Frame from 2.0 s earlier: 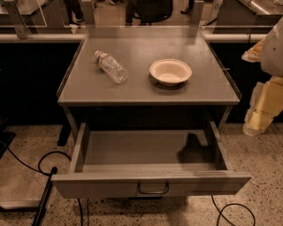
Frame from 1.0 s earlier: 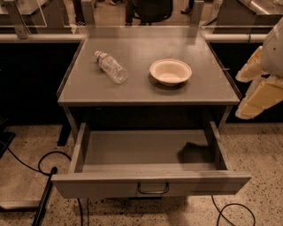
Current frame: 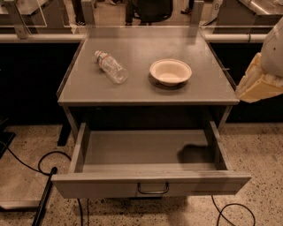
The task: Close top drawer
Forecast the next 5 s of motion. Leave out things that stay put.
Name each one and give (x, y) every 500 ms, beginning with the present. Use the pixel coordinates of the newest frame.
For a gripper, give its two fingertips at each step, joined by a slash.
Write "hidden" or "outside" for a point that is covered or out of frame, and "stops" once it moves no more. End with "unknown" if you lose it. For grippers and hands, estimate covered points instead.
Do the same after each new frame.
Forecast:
robot gripper with yellow fingers: (236, 92)/(237, 96) (238, 121)/(239, 125) (233, 165)/(234, 169) (230, 174)/(231, 179) (225, 187)/(226, 191) (208, 205)/(211, 210) (196, 211)/(199, 215) (191, 200)/(193, 204) (190, 192)/(193, 196) (190, 187)/(192, 191) (191, 187)/(193, 191)

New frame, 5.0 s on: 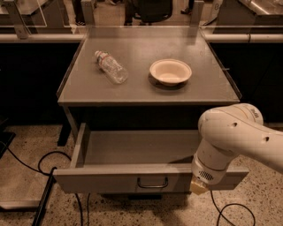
grey drawer with metal handle: (151, 157) (151, 155) (150, 148) (150, 148) (150, 148) (150, 148) (150, 148) (150, 148) (150, 148) (149, 142) (149, 140)
robot gripper with yellow fingers: (191, 187)/(193, 191) (192, 173)/(190, 206) (195, 161)/(189, 214) (193, 171)/(190, 206) (190, 187)/(192, 191) (191, 171)/(193, 175) (190, 162)/(192, 165) (190, 162)/(192, 165) (190, 162)/(192, 165) (193, 149)/(187, 182) (193, 147)/(187, 183)

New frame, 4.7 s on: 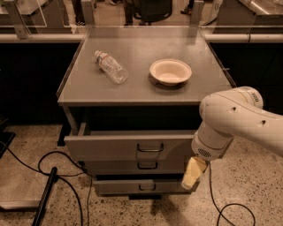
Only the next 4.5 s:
grey drawer with metal handle: (149, 140) (149, 140) (149, 140) (149, 140) (149, 140) (148, 140) (148, 138) (148, 138) (148, 138) (147, 133)
robot gripper with yellow fingers: (194, 145)/(186, 188) (193, 149)/(187, 181) (192, 152)/(189, 175) (189, 160)/(191, 165) (186, 154)/(188, 158) (183, 147)/(185, 151) (181, 142)/(183, 145) (181, 142)/(183, 145) (181, 142)/(183, 145) (182, 133)/(178, 161)

